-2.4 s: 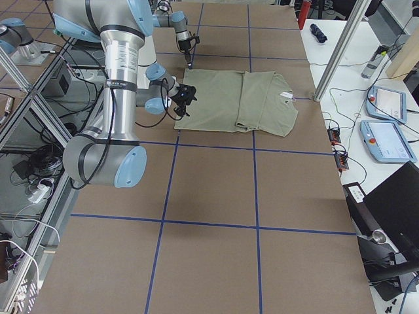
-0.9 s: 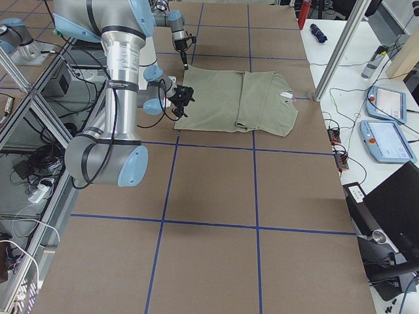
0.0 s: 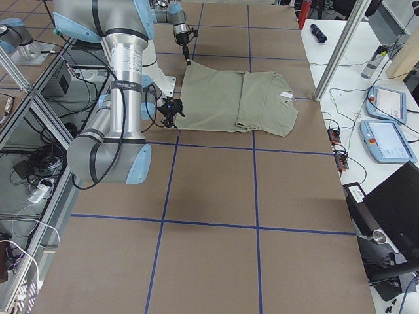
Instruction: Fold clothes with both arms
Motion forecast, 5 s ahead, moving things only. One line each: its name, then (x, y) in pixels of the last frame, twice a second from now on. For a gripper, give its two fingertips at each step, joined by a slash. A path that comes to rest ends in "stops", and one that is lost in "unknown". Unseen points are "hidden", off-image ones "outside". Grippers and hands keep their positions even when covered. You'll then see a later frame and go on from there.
robot's left gripper: (189, 66)/(189, 66) (189, 66)/(189, 66) (189, 66)/(189, 66) (189, 66)/(190, 66) (189, 66)/(189, 66) (189, 66)/(189, 66) (189, 66)/(189, 66) (189, 65)/(189, 65) (187, 55)/(187, 55) (179, 32)/(178, 32) (206, 47)/(206, 47)
robot's right gripper: (184, 117)/(177, 128) (182, 119)/(177, 129) (181, 124)/(180, 126) (181, 124)/(181, 124) (182, 122)/(177, 129) (182, 119)/(175, 131) (182, 121)/(178, 128) (181, 121)/(181, 122) (178, 110)/(177, 111) (175, 91)/(174, 92) (204, 87)/(204, 88)

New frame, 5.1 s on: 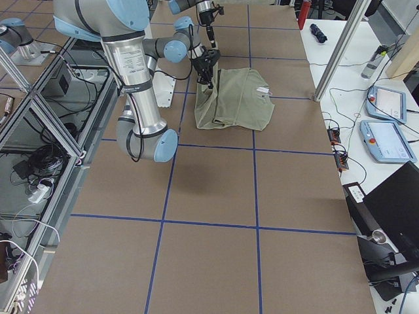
olive green shirt: (232, 97) (237, 98) (239, 98) (240, 99) (241, 99) (241, 99) (241, 99) (241, 99) (241, 98) (241, 96) (244, 90)
robot's left gripper: (213, 48)/(213, 48) (241, 47)/(241, 47) (255, 59)/(255, 60) (256, 67)/(256, 67) (254, 63)/(253, 67) (237, 56)/(235, 60) (223, 63)/(222, 66) (217, 68)/(216, 71) (215, 71)/(215, 71) (221, 66)/(221, 66) (249, 57)/(249, 58)
robot's right gripper: (210, 88)/(210, 89) (238, 96)/(238, 96) (261, 111)/(261, 111) (266, 119)/(266, 119) (266, 113)/(263, 120) (264, 105)/(261, 117) stops

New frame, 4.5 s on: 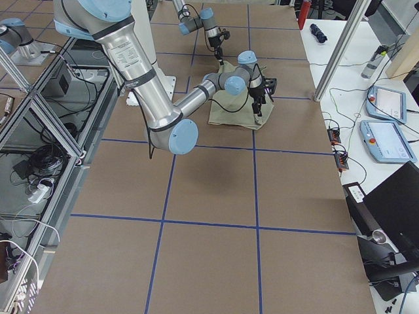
olive green shirt: (241, 96) (245, 90) (252, 87) (259, 84) (266, 82) (266, 82) (266, 82) (266, 82) (262, 84) (249, 90) (238, 95)
robot's left gripper: (222, 66)/(222, 66) (251, 57)/(251, 57) (278, 56)/(278, 56) (284, 52)/(283, 55) (275, 49)/(273, 56) (274, 50)/(271, 56) (272, 51)/(270, 57) (272, 51)/(269, 58) (270, 52)/(268, 59) stops
robot's right gripper: (264, 105)/(260, 116) (263, 104)/(259, 115) (260, 100)/(256, 112) (257, 95)/(253, 107) (256, 90)/(252, 101) (251, 98)/(248, 105) (249, 102)/(247, 108) (248, 103)/(248, 103) (247, 101)/(247, 101) (222, 99)/(222, 99) (203, 106)/(203, 106)

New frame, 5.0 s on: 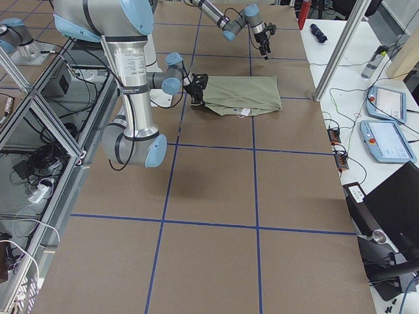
olive green shirt: (238, 95) (234, 97) stops
robot's left gripper: (269, 54)/(267, 60) (269, 54)/(267, 60) (269, 54)/(267, 60) (268, 54)/(266, 61) (268, 55)/(266, 61) (268, 55)/(265, 61) (268, 55)/(265, 61) (268, 55)/(265, 61) (267, 56)/(265, 62) (266, 56)/(264, 61) (251, 59)/(249, 62)
robot's right gripper: (204, 105)/(204, 105) (198, 104)/(197, 108) (200, 96)/(198, 105) (194, 99)/(195, 107) (190, 102)/(192, 107) (190, 103)/(191, 106) (191, 104)/(191, 104) (189, 110)/(189, 110) (183, 112)/(183, 112) (187, 102)/(184, 109) (193, 92)/(189, 105)

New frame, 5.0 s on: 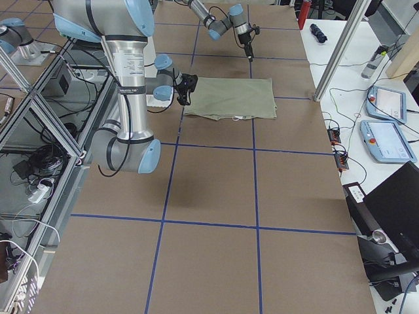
robot's left gripper: (253, 59)/(252, 63) (219, 58)/(219, 59) (197, 67)/(202, 67) (192, 75)/(197, 75) (190, 78)/(195, 78) (191, 80)/(194, 80) stops
robot's right gripper: (193, 91)/(188, 105) (197, 97)/(192, 111) (202, 98)/(196, 112) (203, 98)/(196, 112) (203, 98)/(196, 112) (204, 98)/(197, 112) (203, 99)/(196, 113) (197, 98)/(188, 110) (195, 98)/(185, 109) (194, 99)/(186, 110) (194, 103)/(188, 109)

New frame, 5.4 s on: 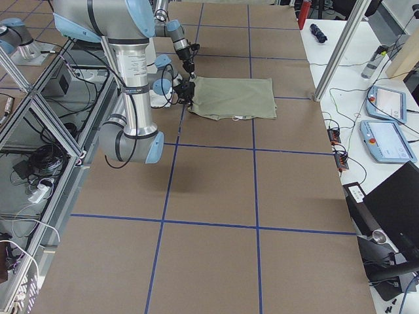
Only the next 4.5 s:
olive green shirt: (232, 98) (223, 96) (214, 93) (216, 94) (219, 96) (221, 96) (222, 97) (224, 97) stops
robot's left gripper: (194, 79)/(194, 79) (193, 71)/(193, 71) (185, 48)/(185, 47) (200, 61)/(200, 61) (221, 65)/(221, 65) (231, 70)/(231, 70) (233, 73)/(234, 73) (235, 75)/(235, 75) (237, 73)/(237, 73) (238, 71)/(239, 73)
robot's right gripper: (193, 105)/(193, 106) (193, 95)/(192, 96) (184, 78)/(184, 78) (197, 83)/(196, 83) (214, 93)/(214, 94) (222, 96)/(222, 96) (231, 95)/(230, 96) (236, 98)/(236, 99) (238, 100)/(238, 100) (242, 96)/(238, 102)

